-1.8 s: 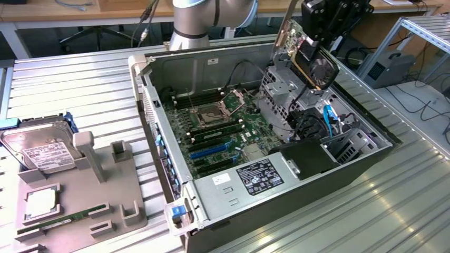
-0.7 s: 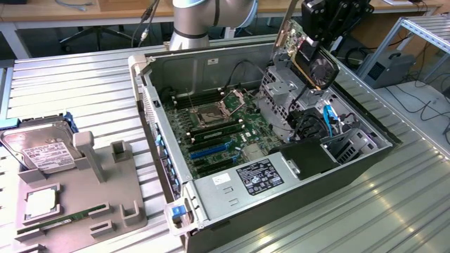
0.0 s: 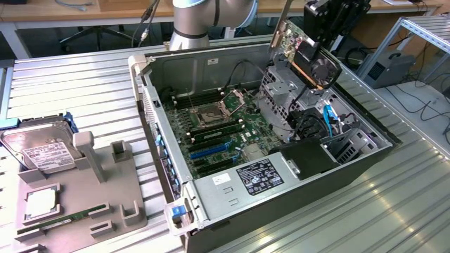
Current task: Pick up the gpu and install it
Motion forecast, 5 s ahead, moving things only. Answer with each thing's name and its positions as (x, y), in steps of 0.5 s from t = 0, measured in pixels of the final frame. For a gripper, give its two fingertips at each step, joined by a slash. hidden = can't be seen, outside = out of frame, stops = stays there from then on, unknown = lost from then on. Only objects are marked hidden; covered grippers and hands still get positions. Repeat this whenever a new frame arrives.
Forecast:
graphics card with black fan: (307, 56) (305, 56) (304, 56) (303, 56) (302, 57) (301, 57) (300, 59) stops
black two-finger gripper: (311, 58)/(315, 55) (311, 58)/(316, 54) (312, 58)/(316, 54) (313, 58)/(316, 54) (314, 59)/(316, 55) (315, 60)/(317, 56) (317, 61)/(317, 57) (318, 62)/(317, 57) stops

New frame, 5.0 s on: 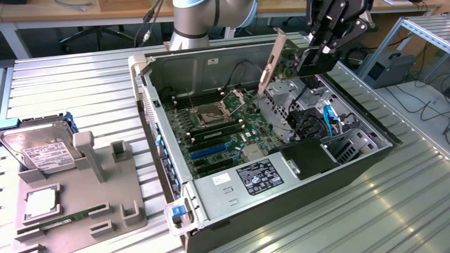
graphics card with black fan: (299, 62) (297, 63) (295, 65) (293, 66) (289, 69) (286, 71) (283, 72) (280, 74) (275, 77) (266, 80) (261, 83)
black two-finger gripper: (321, 63)/(317, 59) (318, 65)/(314, 60) (315, 66)/(312, 62) (313, 68)/(309, 63) (309, 70)/(306, 66) (306, 72)/(302, 68) (303, 74)/(300, 70) (300, 75)/(296, 70) (295, 76)/(291, 72) (285, 79)/(282, 75) (280, 82)/(277, 78)

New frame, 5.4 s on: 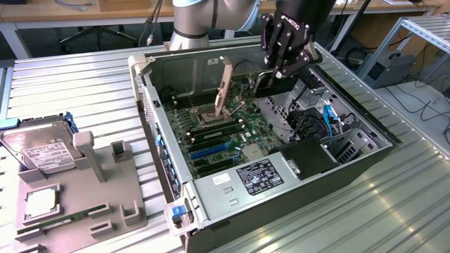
graphics card with black fan: (257, 86) (257, 87) (257, 87) (257, 87) (256, 88) (256, 89) (256, 90) (255, 91) (254, 93) (252, 95) (250, 98)
black two-finger gripper: (276, 85)/(274, 81) (276, 86)/(273, 82) (276, 86)/(273, 82) (276, 86)/(273, 82) (275, 86)/(273, 82) (275, 87)/(272, 83) (274, 88)/(272, 84) (274, 89)/(271, 85) (272, 91)/(270, 87) (270, 94)/(267, 89) (267, 96)/(264, 92)

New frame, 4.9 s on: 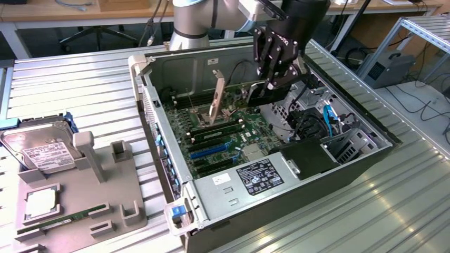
graphics card with black fan: (250, 98) (247, 100) (246, 102) (245, 103) (243, 108) (241, 111) (240, 113) stops
black two-finger gripper: (268, 96)/(265, 91) (265, 98)/(262, 94) (263, 100)/(260, 96) (262, 101)/(259, 97) (260, 106)/(257, 102) (258, 110)/(255, 105) (257, 111)/(254, 107) (256, 112)/(253, 108) stops

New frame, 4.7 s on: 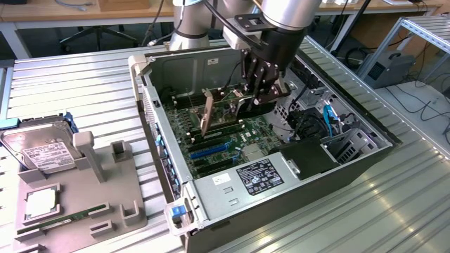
graphics card with black fan: (238, 112) (236, 111) (235, 111) (234, 112) (232, 114) (228, 118) (225, 121) (223, 123) (220, 127) (216, 132) (214, 135)
black two-finger gripper: (255, 110)/(252, 105) (253, 109)/(250, 105) (252, 109)/(249, 105) (251, 110)/(249, 105) (250, 112)/(247, 108) (246, 115)/(243, 111) (242, 118)/(239, 114) (240, 120)/(237, 116) (236, 124)/(234, 120) (232, 130)/(229, 125) (229, 132)/(226, 128)

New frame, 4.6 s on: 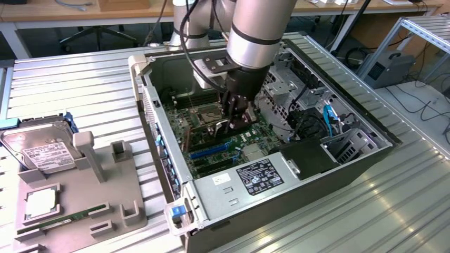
graphics card with black fan: (215, 134) (214, 136) (212, 138) (210, 140) (209, 140) (208, 141) (208, 141) (207, 141) (205, 141) stops
black two-finger gripper: (231, 131)/(228, 126) (229, 133)/(226, 129) (227, 135)/(225, 131) (225, 137)/(223, 133) (224, 137)/(222, 133) (224, 138)/(221, 134) (223, 138)/(221, 134) (222, 138)/(220, 134) (221, 138)/(219, 134) stops

